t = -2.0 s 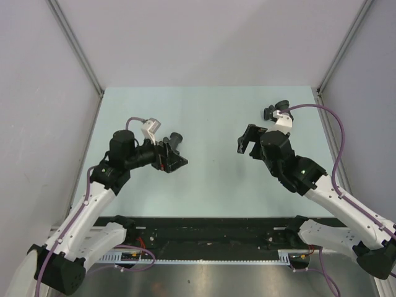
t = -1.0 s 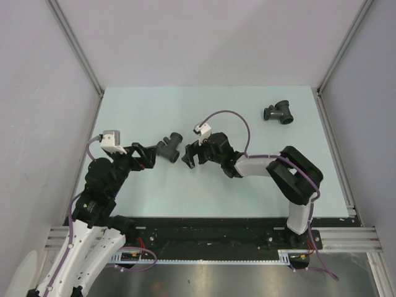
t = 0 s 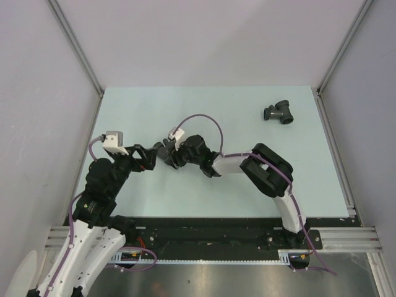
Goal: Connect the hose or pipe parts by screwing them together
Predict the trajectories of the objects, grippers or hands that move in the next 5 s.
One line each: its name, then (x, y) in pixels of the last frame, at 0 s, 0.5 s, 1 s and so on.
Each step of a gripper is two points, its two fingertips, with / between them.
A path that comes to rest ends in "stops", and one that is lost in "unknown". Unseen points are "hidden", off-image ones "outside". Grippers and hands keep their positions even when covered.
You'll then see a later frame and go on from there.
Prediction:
grey pipe tee fitting: (168, 150) (184, 147) (197, 149) (197, 155) (196, 158) (196, 164) (194, 172) (194, 177) (198, 171) (204, 154) (204, 146)
robot's left gripper: (136, 146)/(156, 147) (147, 149)/(164, 152) (167, 151)/(178, 171) (192, 151)/(195, 176) (198, 151)/(200, 171) (200, 159)/(201, 173) (196, 166)/(198, 180) (199, 171)/(199, 185) (198, 166)/(200, 183) (184, 144)/(190, 165) (179, 134)/(185, 154)
robot's right gripper: (167, 159)/(173, 152) (186, 154)/(191, 148) (205, 151)/(209, 147) (203, 159)/(207, 155) (201, 162)/(204, 158) (204, 163)/(209, 151) (206, 176)/(206, 151) (200, 186)/(198, 162) (199, 178)/(200, 164) (210, 149)/(214, 138) (217, 142)/(219, 130)

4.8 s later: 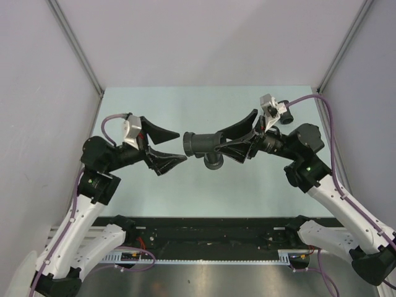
robot's left gripper: (180, 135)/(186, 155) (182, 135)/(185, 157) (197, 136)/(197, 156) (196, 137)/(197, 156) (205, 139)/(201, 159) (202, 135)/(199, 155) (205, 137)/(203, 152) (205, 138)/(203, 152) (197, 141)/(194, 157) (198, 143)/(195, 159) (199, 145)/(196, 159)
robot's right gripper: (215, 145)/(217, 132) (216, 140)/(217, 128) (217, 135)/(217, 123) (216, 138)/(216, 127) (215, 132)/(213, 122) (213, 137)/(211, 127) (211, 140)/(211, 130) (213, 142)/(213, 133) (218, 141)/(217, 132) stops

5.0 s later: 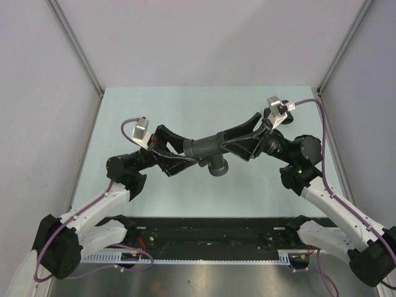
grey pipe tee fitting: (207, 150) (208, 153) (210, 145) (208, 138) (208, 136) (209, 136) (212, 136) (215, 134) (216, 135) (217, 136) (217, 138)
robot's left gripper: (199, 145)/(196, 159) (200, 146)/(197, 159) (197, 139)/(195, 156) (208, 140)/(205, 157) (216, 134)/(215, 146) (218, 133)/(217, 144) (216, 138)/(215, 146) (216, 138)/(215, 148) (219, 137)/(218, 144) (220, 138)/(219, 143) (224, 141)/(222, 150)
robot's right gripper: (221, 141)/(220, 133) (222, 144)/(222, 136) (225, 134)/(225, 126) (225, 125)/(223, 119) (223, 125)/(221, 119) (224, 129)/(223, 122) (228, 132)/(227, 126) (234, 129)/(231, 123) stops

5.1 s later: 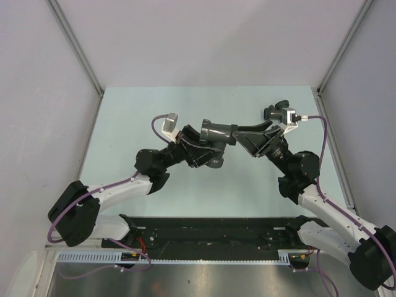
grey pipe tee fitting: (217, 139) (213, 141) (187, 131) (179, 138) (177, 143) (177, 144) (173, 142) (166, 139) (165, 139) (166, 139) (168, 141)
grey pipe tee fitting: (280, 112) (280, 112) (280, 112) (280, 112) (280, 112) (280, 113) (273, 118) (261, 126) (263, 126) (263, 126) (253, 127)
robot's left gripper: (224, 144)/(223, 149) (221, 147)/(220, 153) (192, 132)/(193, 137) (181, 142)/(185, 146) (178, 147)/(182, 151) (177, 149)/(182, 153) (172, 146)/(178, 150) (166, 142)/(172, 146) (165, 142)/(171, 146) (166, 142)/(172, 146) (168, 144)/(174, 149)
robot's right gripper: (233, 131)/(231, 126) (233, 136)/(231, 129) (234, 127)/(248, 122) (267, 117)/(288, 120) (285, 112)/(303, 117) (285, 108)/(296, 110) (284, 118)/(288, 119) (245, 131)/(250, 130) (269, 120)/(286, 122) (269, 126)/(282, 128) (262, 132)/(264, 132)

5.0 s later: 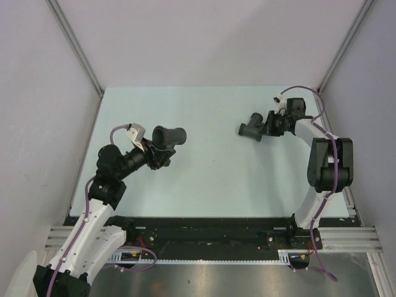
grey pipe tee fitting: (252, 127) (248, 131) (248, 130) (244, 135) (233, 148) (225, 157) (225, 157) (229, 161) (228, 170) (214, 181) (200, 185)
robot's right gripper: (260, 133)/(261, 133) (234, 145)/(235, 145) (242, 120)/(257, 120) (243, 130)/(257, 128) (215, 151)/(228, 150) (218, 154)/(232, 150) (226, 162)/(238, 158) (229, 166)/(236, 163) (236, 180)/(245, 179) (210, 190)/(220, 191) (197, 183)/(210, 174)

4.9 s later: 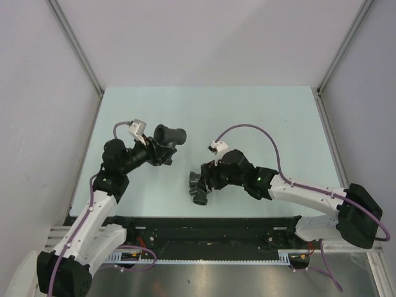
grey pipe tee fitting: (168, 140) (160, 147) (161, 154) (161, 157) (161, 155) (167, 156) (176, 160) (178, 159) (180, 158) (184, 159) (187, 162)
grey pipe tee fitting: (200, 185) (200, 185) (198, 184) (197, 184) (200, 173) (207, 162) (205, 164) (203, 166) (207, 166) (211, 168) (216, 171)
robot's left gripper: (169, 146)/(175, 148) (161, 153)/(166, 153) (164, 160)/(168, 160) (163, 165)/(168, 163) (162, 164)/(167, 163) (168, 158)/(172, 161) (179, 166)/(181, 170) (181, 164)/(184, 168) (185, 164)/(187, 169) (188, 164)/(190, 170) (192, 167)/(193, 175)
robot's right gripper: (197, 184)/(210, 177) (201, 180)/(205, 165) (193, 183)/(195, 167) (187, 183)/(189, 167) (190, 177)/(191, 164) (198, 158)/(199, 143) (194, 166)/(195, 148) (194, 165)/(196, 147) (197, 164)/(198, 147) (200, 166)/(200, 150) (205, 170)/(203, 154)

